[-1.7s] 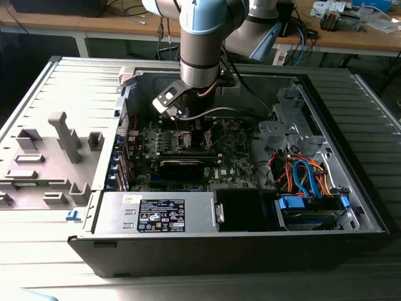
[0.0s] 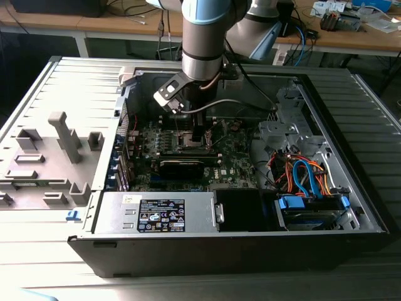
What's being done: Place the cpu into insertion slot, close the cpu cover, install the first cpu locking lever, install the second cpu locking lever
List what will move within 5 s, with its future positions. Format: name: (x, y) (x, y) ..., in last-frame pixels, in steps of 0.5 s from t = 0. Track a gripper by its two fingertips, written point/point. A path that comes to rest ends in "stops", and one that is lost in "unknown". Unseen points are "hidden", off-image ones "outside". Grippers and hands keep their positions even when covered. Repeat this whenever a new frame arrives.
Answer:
gripper: (197, 142)/(196, 129) (196, 139)/(196, 135) stops

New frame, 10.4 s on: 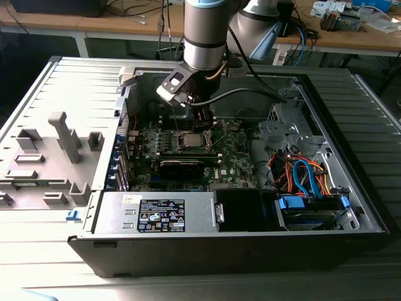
gripper: (198, 131)/(198, 131) (198, 131)/(198, 131) (198, 131)/(198, 131) (198, 132)/(198, 131) (200, 132)/(200, 132) (205, 132)/(205, 132) (210, 128)/(210, 128) (214, 124)/(214, 124) (221, 123)/(221, 123) (232, 123)/(232, 123) (237, 124)/(237, 124)

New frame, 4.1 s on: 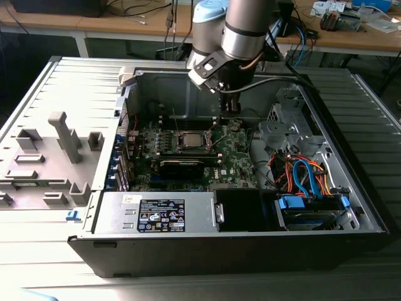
metal CPU socket cover: (218, 132) (218, 132) (218, 132) (218, 132) (217, 132) (216, 131) (214, 131) (212, 131) (210, 131) stops
gripper: (223, 123)/(223, 123) (234, 123)/(233, 123) (237, 124)/(237, 124) (237, 127)/(237, 127) (236, 128)/(236, 128) (231, 128)/(231, 128) (227, 128)/(227, 128) (222, 128)/(222, 128) stops

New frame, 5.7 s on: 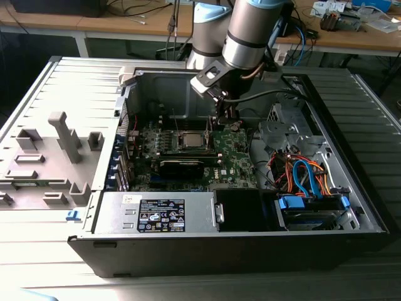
metal CPU socket cover: (207, 130) (202, 134) (197, 137) (193, 140) stops
gripper: (219, 129)/(219, 129) (217, 129)/(217, 129) (216, 129)/(216, 129) (211, 130)/(211, 130) (209, 131)/(208, 131) (208, 131)/(208, 131) (207, 131)/(207, 131) (206, 131)/(206, 131) (204, 132)/(204, 132) (200, 134)/(200, 134) (197, 136)/(197, 135)

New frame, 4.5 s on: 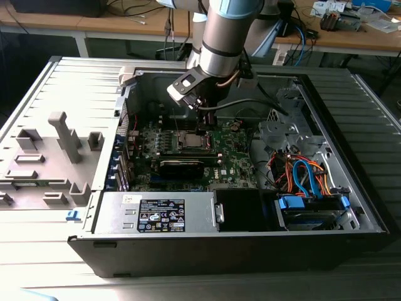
gripper: (200, 134)/(200, 134) (197, 136)/(197, 135) (193, 137)/(193, 137) (189, 139)/(189, 139) (188, 141)/(188, 141) (188, 142)/(188, 141) (188, 139)/(188, 139) (189, 139)/(189, 139) (188, 139)/(188, 139) (190, 139)/(190, 139) (194, 140)/(194, 139)

